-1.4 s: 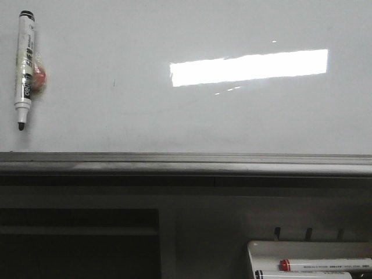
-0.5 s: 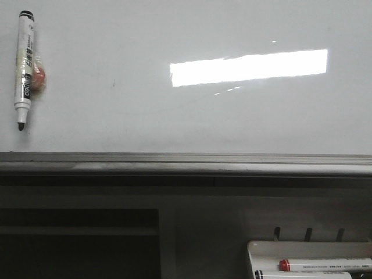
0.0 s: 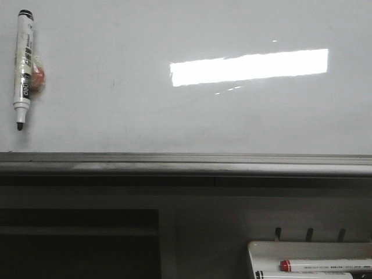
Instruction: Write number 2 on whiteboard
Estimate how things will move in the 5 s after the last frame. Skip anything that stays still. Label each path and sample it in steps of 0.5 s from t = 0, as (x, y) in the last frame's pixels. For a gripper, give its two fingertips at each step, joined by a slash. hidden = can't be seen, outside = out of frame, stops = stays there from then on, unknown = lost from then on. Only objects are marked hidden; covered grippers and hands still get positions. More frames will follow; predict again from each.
black whiteboard marker with taped red magnet: (26, 70) (26, 70) (26, 70) (30, 69) (37, 68) (59, 69) (80, 87) (72, 109) (97, 98) (153, 53) (187, 24)
left gripper: outside outside (12, 97)/(5, 98) (23, 98)/(13, 98) (40, 99)/(27, 98) (57, 113)/(42, 101) (62, 145)/(49, 114) (52, 165)/(43, 126) (52, 116)/(42, 80) (52, 40)/(44, 12) outside
right gripper: outside outside outside outside outside outside (224, 68)/(234, 57) (96, 69)/(107, 60) (108, 61)/(119, 57) (145, 51)/(155, 48) outside

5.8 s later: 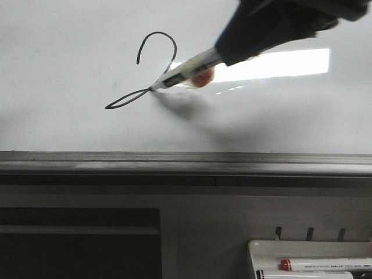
black whiteboard marker with taped red magnet: (199, 66) (221, 48) (155, 21) (105, 10) (77, 19) (55, 31) (59, 47) (59, 47) (58, 51) stops
left gripper: outside outside outside (84, 57)/(76, 25) (74, 62)/(61, 52) (67, 70)/(51, 76) (72, 85)/(56, 91) (88, 76)/(55, 90) outside outside outside
right gripper: (221, 56)/(228, 50) (253, 30)/(261, 24) outside outside outside outside outside outside outside outside outside

